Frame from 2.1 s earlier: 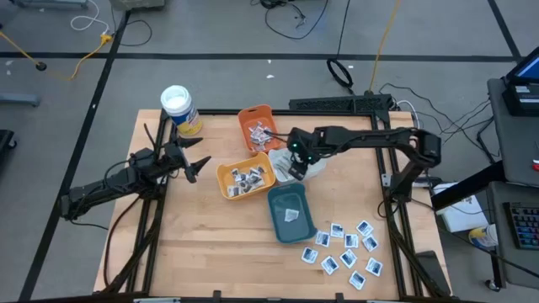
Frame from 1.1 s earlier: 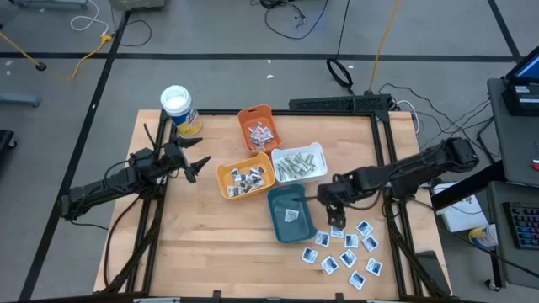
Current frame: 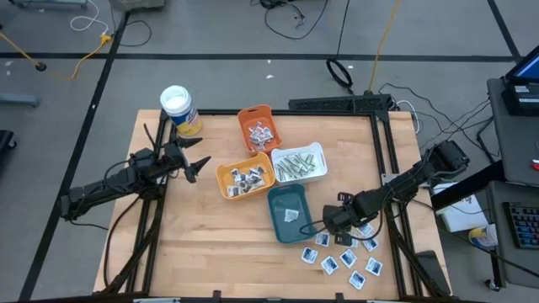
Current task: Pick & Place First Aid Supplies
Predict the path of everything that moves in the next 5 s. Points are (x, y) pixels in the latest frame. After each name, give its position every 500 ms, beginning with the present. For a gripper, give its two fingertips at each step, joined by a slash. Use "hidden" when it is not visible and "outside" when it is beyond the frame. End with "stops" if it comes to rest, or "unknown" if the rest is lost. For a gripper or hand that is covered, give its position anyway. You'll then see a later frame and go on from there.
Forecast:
robot's right gripper: (333, 225)/(333, 224) (335, 215)/(335, 215) (314, 203)/(314, 203) (290, 206)/(290, 206) (287, 210)/(287, 209) (286, 208)/(289, 197) (304, 205)/(310, 196) (339, 218)/(345, 210) (355, 223)/(362, 214) (359, 230)/(365, 222) (362, 229)/(363, 228)

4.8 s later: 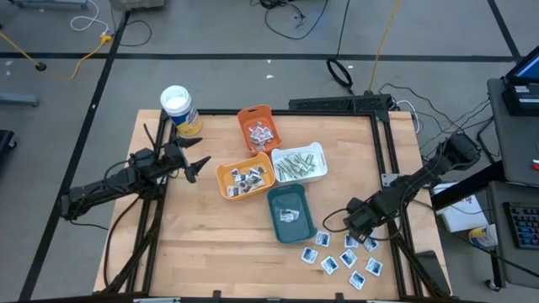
robot's right gripper: (361, 231)/(364, 227) (362, 223)/(362, 223) (348, 208)/(348, 208) (308, 208)/(308, 208) (291, 210)/(291, 210) (288, 215)/(287, 214) (284, 214)/(288, 202) (287, 209)/(297, 203) (320, 216)/(331, 211) (350, 230)/(360, 224) (364, 244)/(374, 238)

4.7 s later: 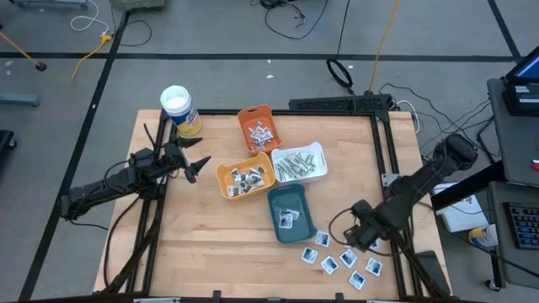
blue and white wipe packet: (371, 242) hidden hidden hidden hidden hidden hidden hidden hidden hidden (298, 215)
robot's right gripper: (357, 235)/(368, 229) (362, 247)/(372, 241) (364, 247)/(366, 245) (371, 237)/(371, 236) (360, 222)/(360, 222) (316, 214)/(316, 214) (293, 208)/(293, 208) (293, 214)/(293, 214) (291, 217)/(294, 212) (287, 209)/(297, 202) (312, 210)/(323, 207)

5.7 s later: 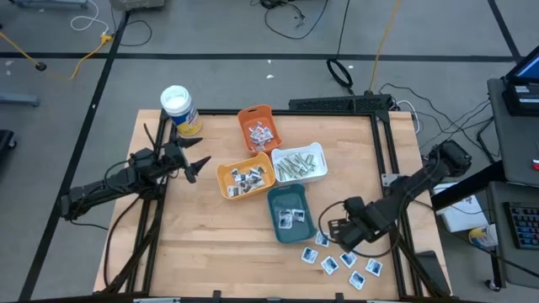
blue and white wipe packet: hidden hidden hidden hidden hidden (318, 209) hidden hidden (291, 217) stops
robot's right gripper: (343, 227)/(355, 225) (342, 237)/(353, 236) (343, 238)/(351, 238) (350, 230)/(350, 230) (349, 210)/(349, 210) (316, 204)/(316, 204) (298, 205)/(298, 205) (293, 211)/(293, 211) (289, 213)/(292, 210) (281, 213)/(287, 197) (307, 222)/(310, 205)

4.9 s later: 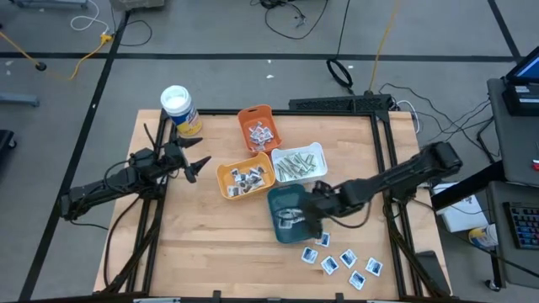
robot's right gripper: (300, 220)/(305, 203) (322, 227)/(325, 210) (329, 243)/(329, 225) (320, 250)/(320, 234) (319, 243)/(319, 242) (334, 228)/(334, 228) (326, 211)/(326, 211) (301, 207)/(301, 207) (284, 209)/(284, 209) (284, 206)/(285, 204) (285, 212)/(292, 202)

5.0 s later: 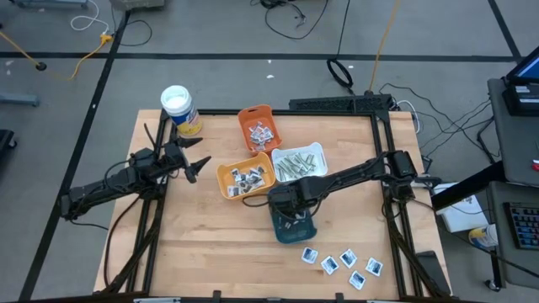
robot's right gripper: (285, 212)/(292, 202) (301, 213)/(310, 205) (328, 230)/(337, 223) (344, 253)/(353, 246) (340, 264)/(348, 256) (345, 257)/(346, 256) (358, 240)/(358, 239) (336, 223)/(336, 223) (301, 209)/(301, 209) (288, 215)/(288, 215) (285, 215)/(291, 208)

